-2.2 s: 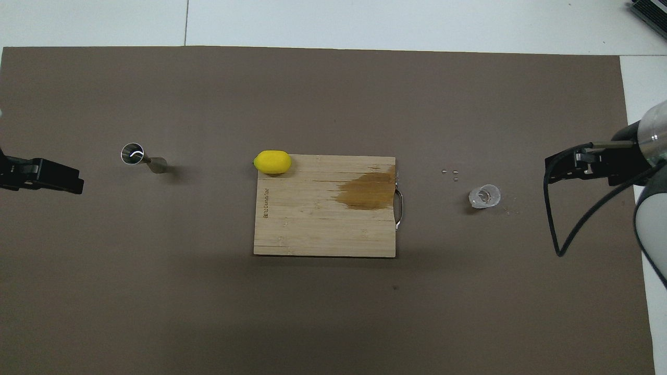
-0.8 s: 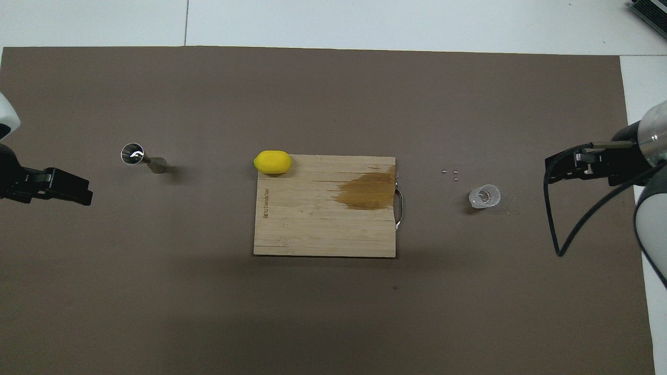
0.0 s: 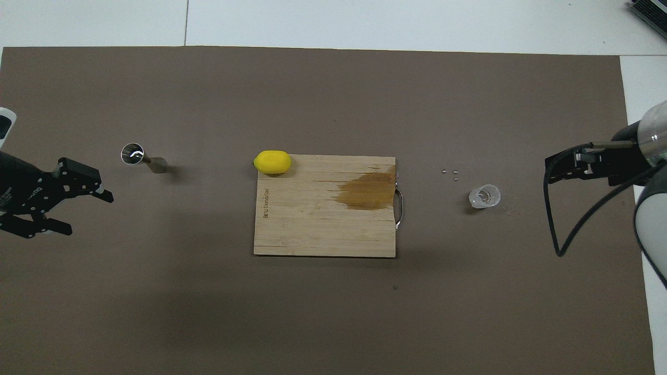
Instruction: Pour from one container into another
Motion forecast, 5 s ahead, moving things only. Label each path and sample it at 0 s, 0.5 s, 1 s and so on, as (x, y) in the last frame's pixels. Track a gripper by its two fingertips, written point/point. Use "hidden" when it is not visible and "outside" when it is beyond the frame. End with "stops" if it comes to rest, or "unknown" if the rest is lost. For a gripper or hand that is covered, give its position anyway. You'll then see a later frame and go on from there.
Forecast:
steel jigger: (144, 158) (144, 158) (144, 158) (144, 158) (144, 158) (144, 158) (144, 158) (144, 158) (144, 158) (152, 152) (189, 143)
robot's left gripper: (108, 197)/(70, 228) (119, 170)/(109, 216) (108, 162)/(122, 205) (85, 158)/(111, 191) (105, 155)/(131, 180) (111, 143)/(138, 167) (117, 140)/(143, 163) (121, 141)/(143, 160) (127, 143)/(142, 156) (131, 138)/(146, 151) (188, 122)/(201, 142)

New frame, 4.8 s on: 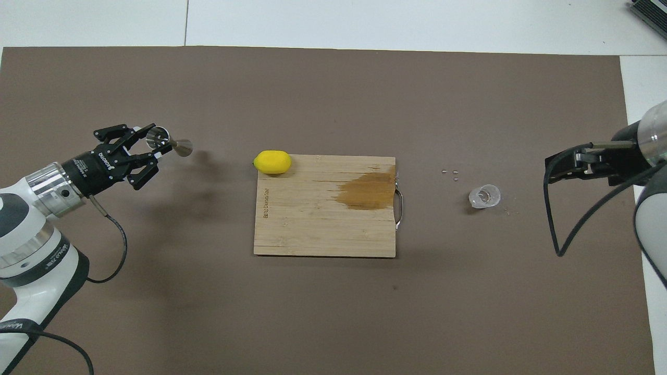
steel jigger: (169, 142) (233, 146) (340, 174) (364, 175) (366, 178) (365, 181) stops
robot's left gripper: (166, 123)/(179, 141) (254, 136)/(264, 157) (345, 160)/(356, 181) (365, 159)/(374, 179) (367, 164)/(376, 184) (363, 166)/(372, 187) (366, 169)/(375, 190) (359, 162)/(375, 200) (336, 134)/(357, 174) (238, 78)/(258, 125) (157, 44)/(159, 94)
robot's right gripper: (610, 179)/(551, 177) (610, 179)/(551, 177) (610, 179)/(551, 177) (610, 177)/(551, 175) (607, 164)/(553, 151) (583, 170)/(551, 134) (552, 187)/(535, 150) (526, 207)/(515, 171) (514, 212)/(507, 178) (502, 215)/(495, 182) (492, 218)/(486, 185)

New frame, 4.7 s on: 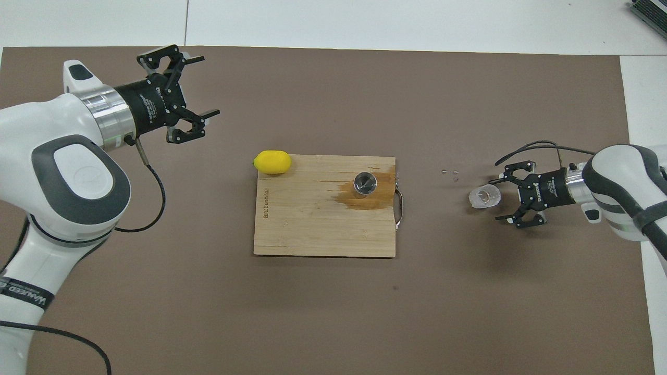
small clear cup: (485, 197) (485, 197) (485, 197) (479, 198) (469, 191) (439, 183) (409, 175) (393, 173) (388, 173) hidden hidden
robot's left gripper: (199, 57)/(215, 107) (120, 57)/(117, 107) (92, 116)/(58, 147) (99, 165)/(48, 172) (61, 190)/(0, 189) (52, 189)/outside (64, 185)/(4, 184) stops
robot's right gripper: (497, 217)/(491, 184) (488, 217)/(484, 185) (483, 218)/(480, 189) (482, 212)/(480, 193) (464, 202)/(463, 182) (432, 194)/(431, 174) (409, 189)/(408, 167) (398, 182)/(396, 160) (393, 186)/(387, 164) (394, 185)/(385, 164) (396, 179)/(385, 159)

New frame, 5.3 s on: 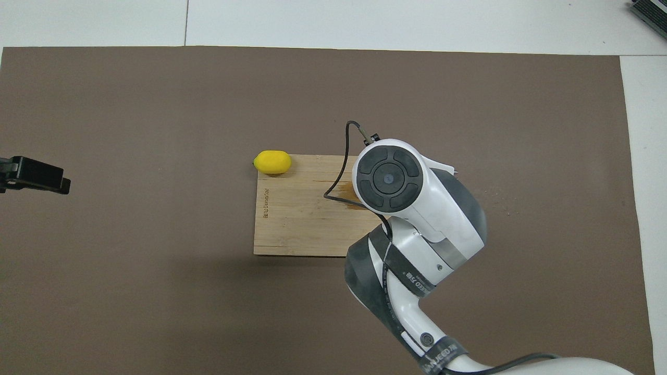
small clear cup: hidden hidden hidden hidden (388, 168) (432, 157) (469, 168) (498, 183) stops
robot's right gripper: (395, 179)/(383, 160) (394, 179)/(382, 159) (388, 180)/(377, 159) (392, 180)/(384, 158) (397, 178)/(392, 156) (433, 171)/(431, 150) (477, 182)/(475, 162) (496, 193)/(493, 174) (494, 199)/(493, 171) (522, 198)/(520, 160) (525, 194)/(496, 167)

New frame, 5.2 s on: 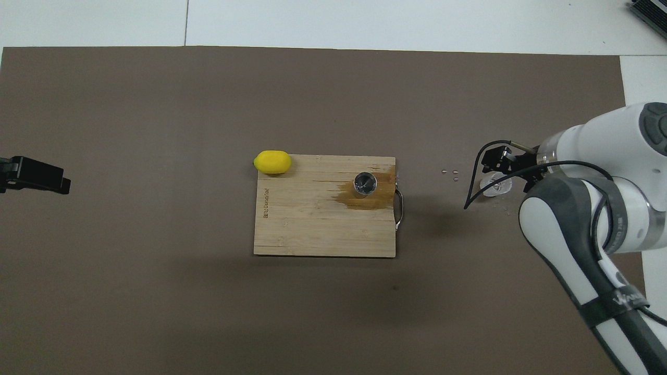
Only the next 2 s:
robot's right gripper: (525, 186)/(486, 168) (574, 167)/(520, 159) (590, 181)/(532, 176) (582, 186)/(526, 180) (587, 177)/(530, 175)

